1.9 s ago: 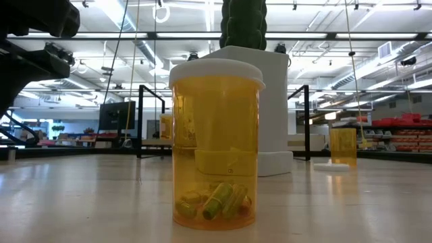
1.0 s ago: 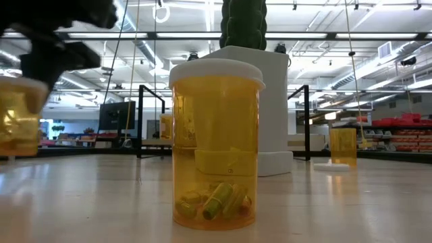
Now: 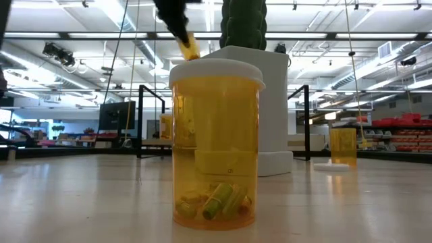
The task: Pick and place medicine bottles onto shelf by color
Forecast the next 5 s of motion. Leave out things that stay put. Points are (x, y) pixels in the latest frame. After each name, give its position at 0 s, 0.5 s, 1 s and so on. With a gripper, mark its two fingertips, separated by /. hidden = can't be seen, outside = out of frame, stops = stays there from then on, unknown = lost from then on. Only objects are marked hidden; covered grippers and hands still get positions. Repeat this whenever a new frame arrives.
robot's left gripper: (189, 47)/(187, 43) (208, 86)/(208, 86) (205, 112)/(205, 112) (203, 121)/(204, 121) (204, 124)/(204, 125) (204, 125)/(206, 125) (203, 125)/(205, 125) (202, 115)/(205, 115) (208, 81)/(212, 76) (205, 37)/(210, 24) outside

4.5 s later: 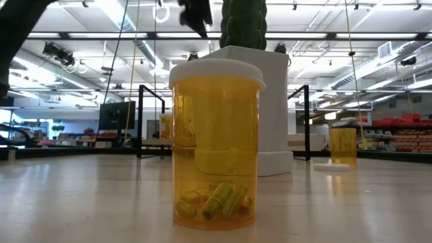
robot's left gripper: (205, 37)/(210, 24) outside outside outside outside outside outside outside outside outside outside

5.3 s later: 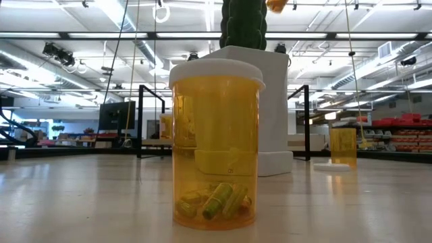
amber pill bottle: (277, 2) (268, 21) hidden hidden hidden hidden hidden hidden hidden hidden hidden
robot's right gripper: outside/(282, 3) (257, 44)/(261, 49) (248, 92)/(251, 94) (240, 119)/(243, 119) (236, 129)/(239, 129) (238, 129)/(239, 129) (239, 130)/(241, 130) (240, 133)/(242, 132) stops

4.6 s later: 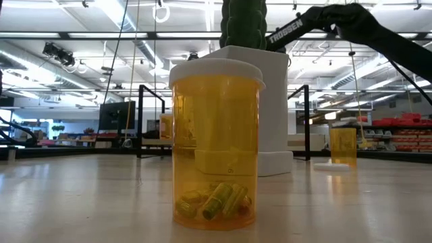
robot's right gripper: (242, 137)/(244, 137) (240, 135)/(242, 135) (238, 134)/(241, 134) (235, 129)/(240, 128) (237, 109)/(244, 110) (238, 79)/(249, 84) (256, 45)/(268, 54) (270, 21)/(288, 34) (330, 20)/(354, 34) outside outside

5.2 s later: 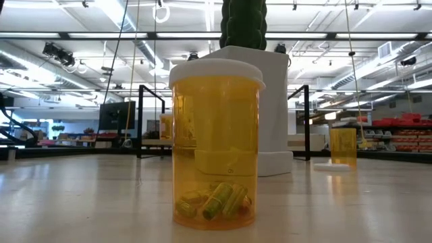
amber pill bottle with green capsules: (215, 144) (215, 144) (215, 144) (215, 144) (215, 144) (215, 144) (215, 144) (216, 144) (217, 143) (220, 142) (224, 139)
robot's left gripper: outside outside outside (197, 44)/outside (190, 83)/(279, 22) (193, 121)/(287, 88) (195, 126)/(272, 102) (180, 161)/(241, 160) (185, 161)/(248, 159) (188, 160)/(259, 157) (199, 160)/(244, 157)

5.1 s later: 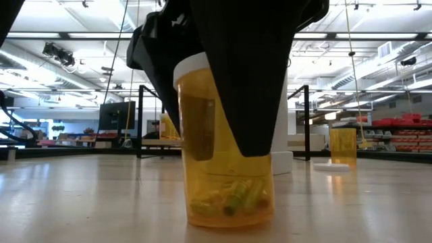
amber pill bottle with green capsules: (225, 138) (206, 140) (169, 106) (129, 21) hidden hidden (192, 19) (196, 61) hidden hidden hidden
robot's left gripper: (202, 160)/(250, 156) (195, 160)/(237, 157) (152, 132)/(169, 125) (125, 37)/(107, 7) outside outside (194, 27)/(191, 19) (197, 76)/(198, 71) (204, 91)/(205, 89) (202, 114)/(203, 113) (199, 127)/(199, 128)

